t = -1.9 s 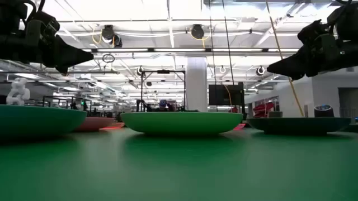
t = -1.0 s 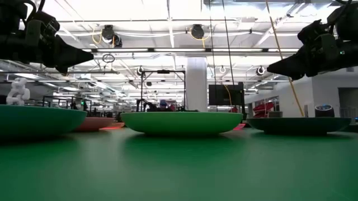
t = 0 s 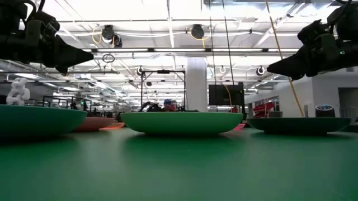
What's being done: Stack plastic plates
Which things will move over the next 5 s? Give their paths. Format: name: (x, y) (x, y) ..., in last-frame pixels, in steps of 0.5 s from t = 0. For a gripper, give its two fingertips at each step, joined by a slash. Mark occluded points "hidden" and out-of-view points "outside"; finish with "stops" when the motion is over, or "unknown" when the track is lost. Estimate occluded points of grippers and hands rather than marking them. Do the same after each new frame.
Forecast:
robot's left gripper: (93, 57)/(93, 56) (92, 33)/(92, 32) (87, 12)/(86, 10) (99, 13)/(99, 13) (104, 22)/(104, 22) (103, 26)/(103, 25) (100, 19)/(100, 18) (97, 18)/(97, 18) stops
robot's right gripper: (271, 75)/(269, 77) (266, 60)/(266, 64) (255, 34)/(255, 40) (229, 27)/(229, 32) (203, 23)/(204, 28) (165, 11)/(167, 17) (131, 34)/(135, 39) (89, 44)/(95, 48) (80, 80)/(86, 82) (80, 68)/(91, 73) (73, 66)/(86, 73)

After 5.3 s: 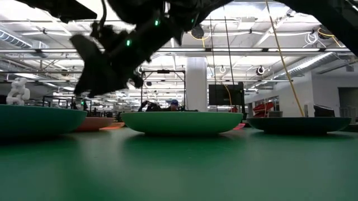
teal plastic plate: (29, 122) (29, 122) (30, 122) (32, 122) (37, 121) (42, 120) (53, 116) (65, 108) (59, 113) stops
robot's right gripper: (78, 95)/(92, 99) (81, 111)/(95, 113) (78, 113)/(91, 116) (83, 115)/(91, 117) (77, 110)/(77, 110) (61, 94)/(61, 94) (71, 77)/(71, 77) (109, 54)/(109, 54) (123, 80)/(123, 80) (171, 79)/(171, 80) (158, 79)/(191, 93)

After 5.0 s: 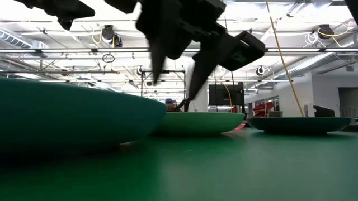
teal plastic plate: (59, 116) (59, 116) (59, 116) (57, 116) (51, 113) (45, 111) (46, 80) (49, 41) (84, 27) (141, 48) (173, 75)
robot's left gripper: (95, 14)/(94, 13) (87, 4)/(86, 2) outside outside outside outside outside outside outside (92, 6)/(92, 5) (93, 12)/(92, 11)
robot's right gripper: (158, 79)/(191, 93) (137, 70)/(169, 84) (155, 92)/(181, 101) (151, 126)/(177, 133) (150, 126)/(163, 130) (140, 122)/(141, 122) (124, 109)/(124, 109) (125, 67)/(125, 68) (176, 53)/(176, 53) (198, 56)/(198, 56) (199, 66)/(199, 66)

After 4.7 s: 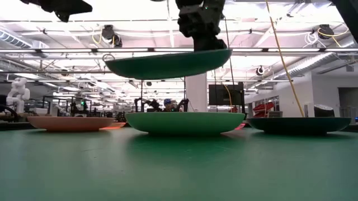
teal plastic plate: (168, 64) (177, 82) (185, 99) (187, 109) (185, 113) stops
robot's left gripper: (93, 10)/(93, 9) (93, 13)/(92, 12) (94, 16)/(94, 14) (101, 13)/(101, 12) (102, 16)/(102, 14) (105, 21)/(105, 20) (111, 33)/(111, 31) (117, 54)/(118, 53) (107, 88)/(108, 88) (104, 85)/(104, 84) (84, 86)/(83, 86)
robot's right gripper: (198, 63)/(198, 63) (200, 72)/(200, 72) (208, 100)/(208, 100) (209, 105)/(209, 105) (208, 105)/(210, 107) (193, 86)/(197, 90) (211, 66)/(211, 71) (225, 49)/(224, 53) (227, 49)/(226, 51) (227, 45)/(227, 48) (228, 50)/(228, 53)

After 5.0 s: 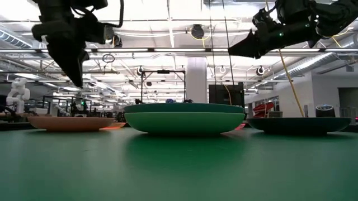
pink plastic plate: (71, 123) (71, 123) (71, 123) (71, 123) (71, 123) (71, 123) (76, 118) (102, 93) (138, 73) (163, 76) (172, 83)
robot's left gripper: (84, 86)/(83, 86) (80, 95)/(80, 95) (84, 104)/(83, 105) (76, 120)/(77, 122) (76, 125)/(76, 129) (76, 129)/(75, 132) (76, 123)/(76, 124) (108, 83)/(107, 83) (142, 55)/(142, 55) (165, 61)/(165, 60) (174, 73)/(173, 72)

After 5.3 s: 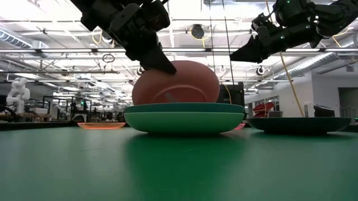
pink plastic plate: (176, 88) (176, 87) (176, 97) (176, 107) hidden hidden hidden hidden hidden hidden hidden
robot's left gripper: (176, 72)/(175, 71) (177, 71)/(177, 70) (178, 73)/(177, 69) (176, 79)/(176, 77) (175, 95)/(176, 95) (158, 63)/(157, 63) (136, 27)/(133, 26) (131, 38)/(130, 37) (129, 42)/(129, 43) (126, 47)/(126, 48) (126, 48)/(125, 49)
robot's right gripper: (229, 57)/(230, 59) (229, 57)/(230, 59) (229, 57)/(230, 59) (229, 57)/(230, 59) (229, 57)/(230, 59) (227, 49)/(228, 53) (231, 36)/(231, 44) (254, 46)/(255, 56) (252, 54)/(254, 60) (312, 84)/(305, 86) (332, 115)/(322, 115)

